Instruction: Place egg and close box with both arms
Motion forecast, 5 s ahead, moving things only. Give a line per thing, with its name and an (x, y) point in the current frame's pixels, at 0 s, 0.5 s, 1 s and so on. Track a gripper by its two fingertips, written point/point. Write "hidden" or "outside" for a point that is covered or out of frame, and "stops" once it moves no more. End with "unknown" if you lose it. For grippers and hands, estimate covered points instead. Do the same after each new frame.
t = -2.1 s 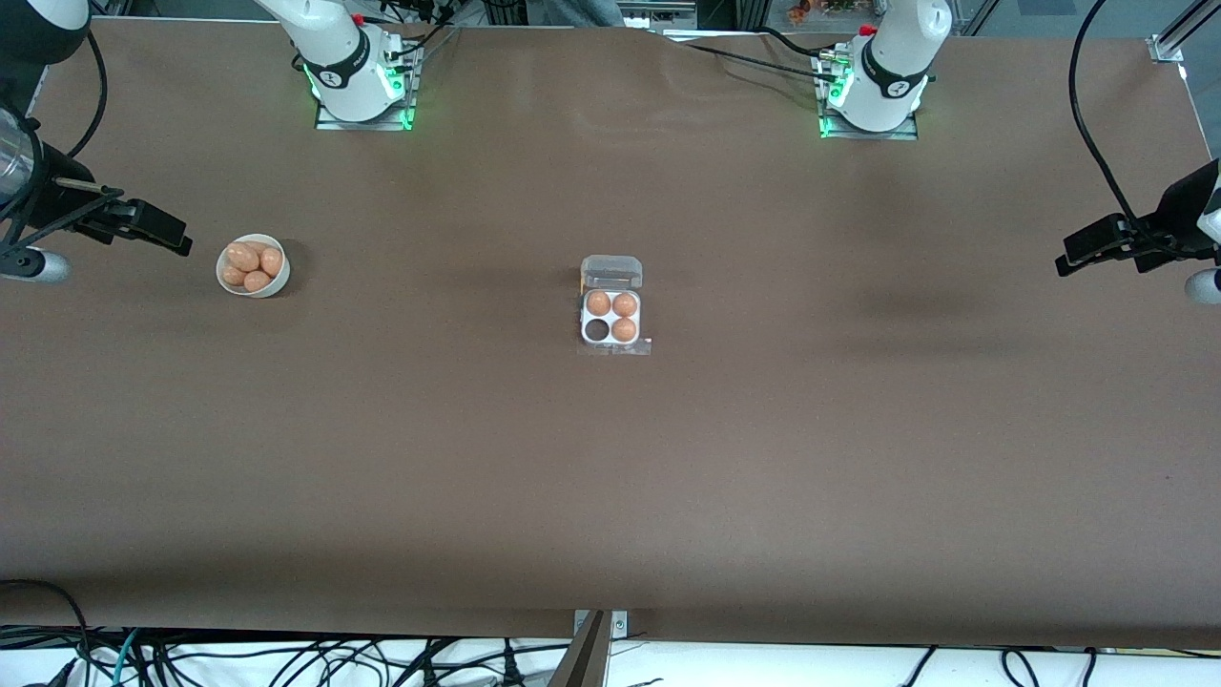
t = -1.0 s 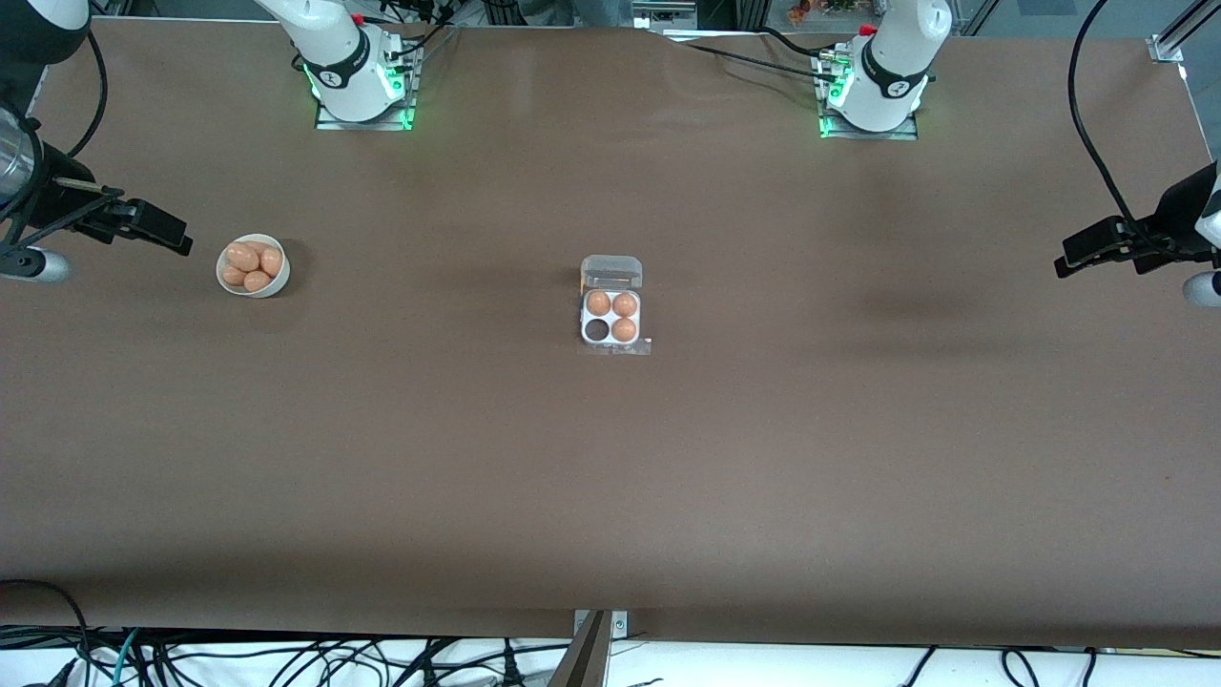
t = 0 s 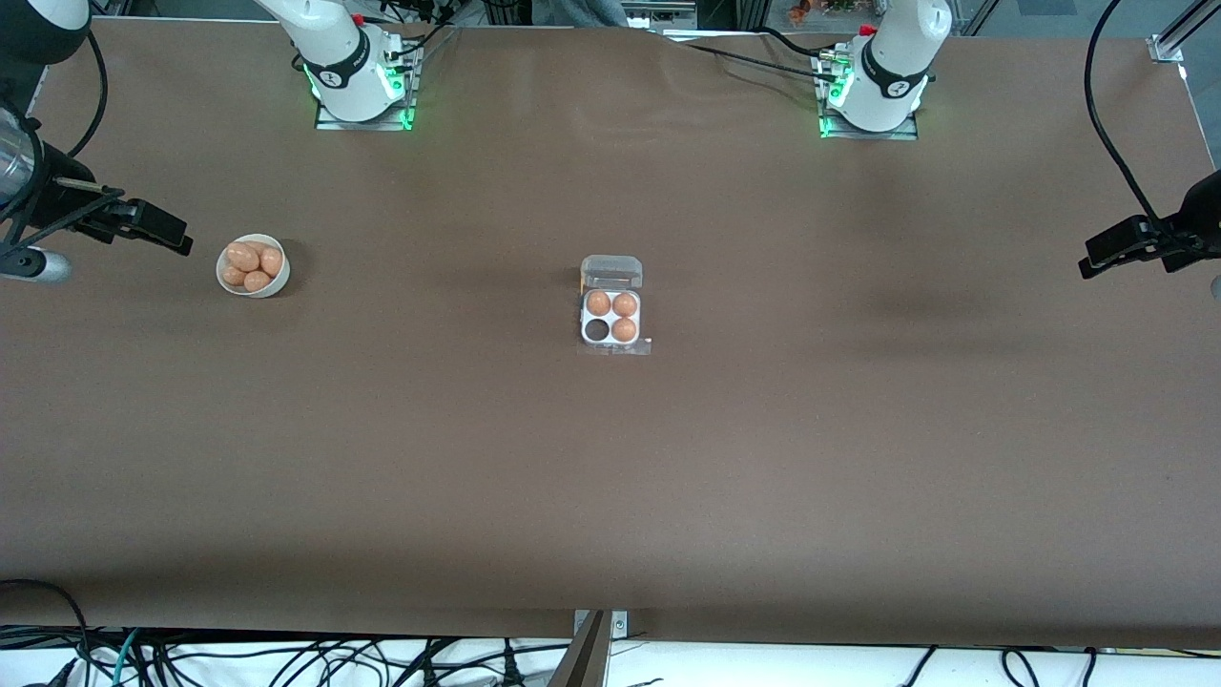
robot's right gripper: (114, 237)/(184, 248) (114, 236)/(184, 248) (114, 236)/(184, 248) (124, 243)/(192, 254) (130, 250)/(196, 261) (143, 256)/(201, 263) (171, 248)/(224, 250) (195, 260)/(244, 258) (211, 255)/(258, 252) (217, 253)/(263, 249) (224, 253)/(260, 248)

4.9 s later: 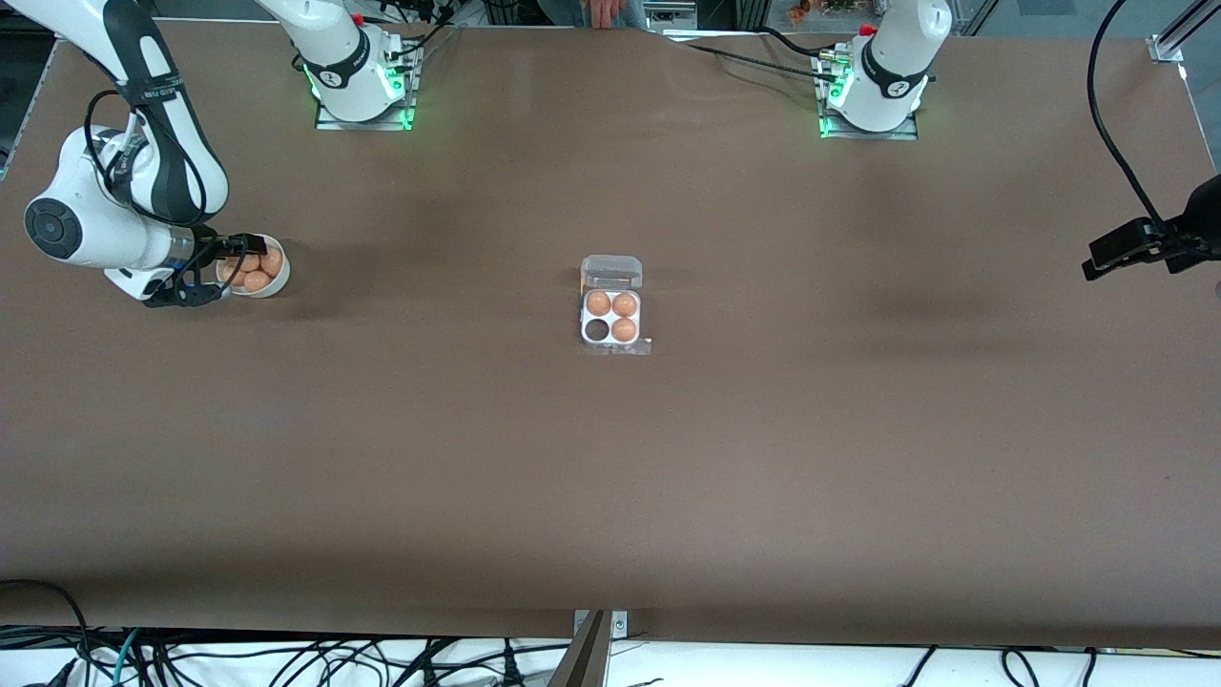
brown egg: (242, 256) (242, 256) (241, 252) (231, 252) (238, 260) (288, 281) (373, 292) (462, 300) (533, 313) (572, 324) (591, 323)
robot's right gripper: (222, 254)/(261, 249) (231, 252)/(257, 248) (228, 250)/(251, 247) (217, 251)/(240, 247) (218, 263)/(242, 260) (268, 281)/(293, 280) (358, 288)/(382, 293) (456, 288)/(477, 300) (527, 302)/(545, 318) (571, 313)/(586, 332) (589, 311)/(604, 330)

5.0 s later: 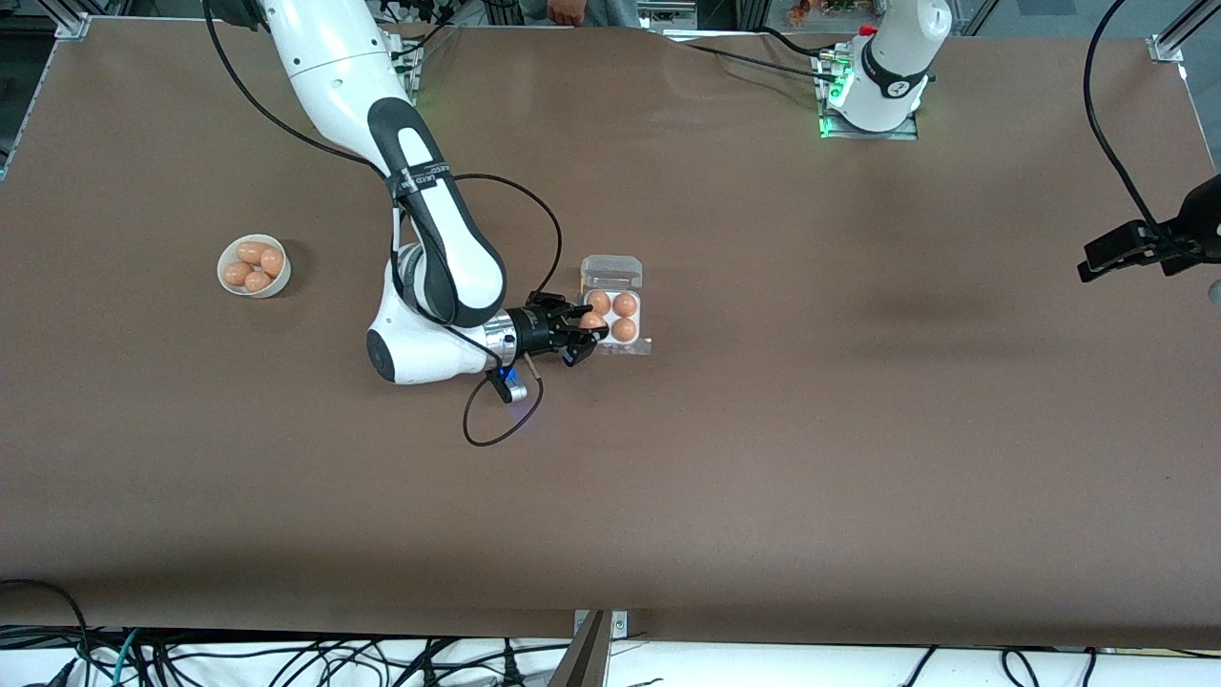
robot's left gripper: (1084, 274)/(1161, 267) (1084, 274)/(1161, 267) (1084, 274)/(1160, 267) (1083, 274)/(1160, 267) (1083, 274)/(1160, 267) (1083, 274)/(1160, 267) (1038, 263)/(1109, 261) (887, 217)/(907, 220) (751, 182)/(755, 183) (682, 191)/(686, 191) (628, 198)/(631, 198)
robot's right gripper: (589, 311)/(604, 330) (598, 304)/(613, 322) (601, 303)/(615, 322) (599, 305)/(612, 324) (587, 301)/(612, 336) (551, 322)/(580, 359) (444, 346)/(481, 379) (359, 354)/(405, 380) (264, 336)/(327, 349) (157, 248)/(229, 265) (93, 239)/(167, 251)

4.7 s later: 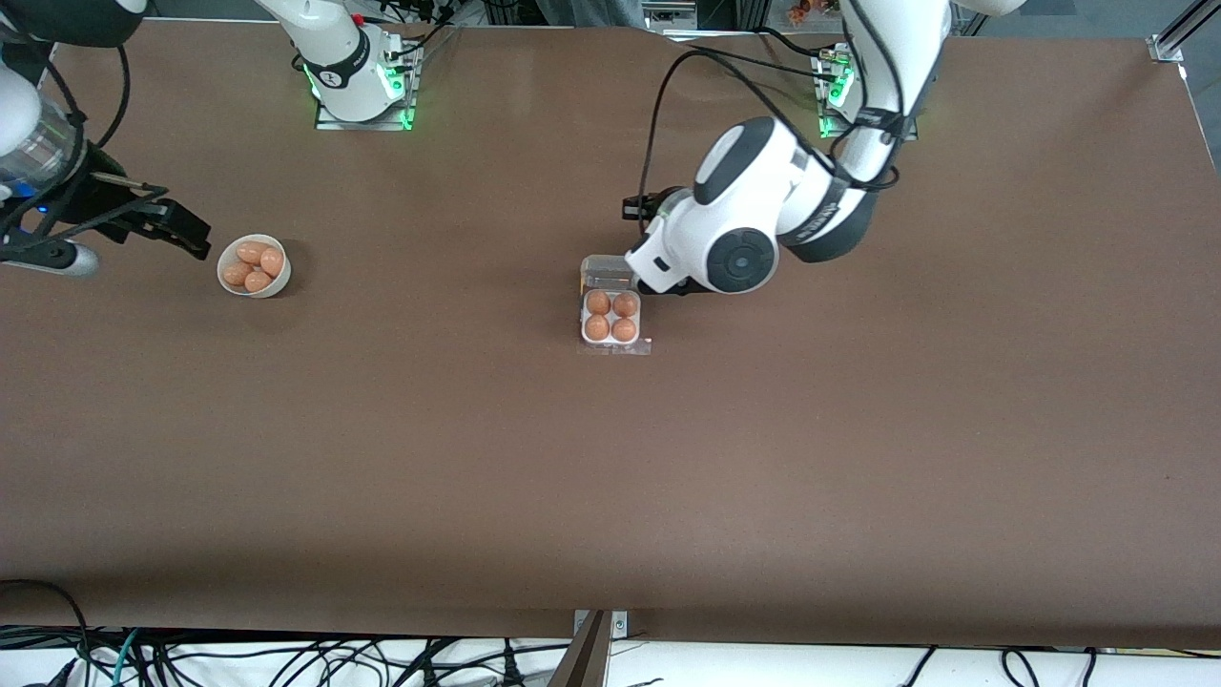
robot's left gripper: (649, 197)/(653, 197) (624, 202)/(627, 202) (619, 215)/(622, 215) (620, 236)/(623, 236) (622, 263)/(624, 263) (644, 310)/(652, 308) (787, 373)/(827, 367) (883, 391)/(947, 379) (1014, 375)/(1080, 358) (1013, 323)/(1084, 312) (1049, 290)/(1125, 284)
robot's right gripper: (126, 237)/(200, 253) (90, 241)/(164, 253) (103, 243)/(174, 253) stops

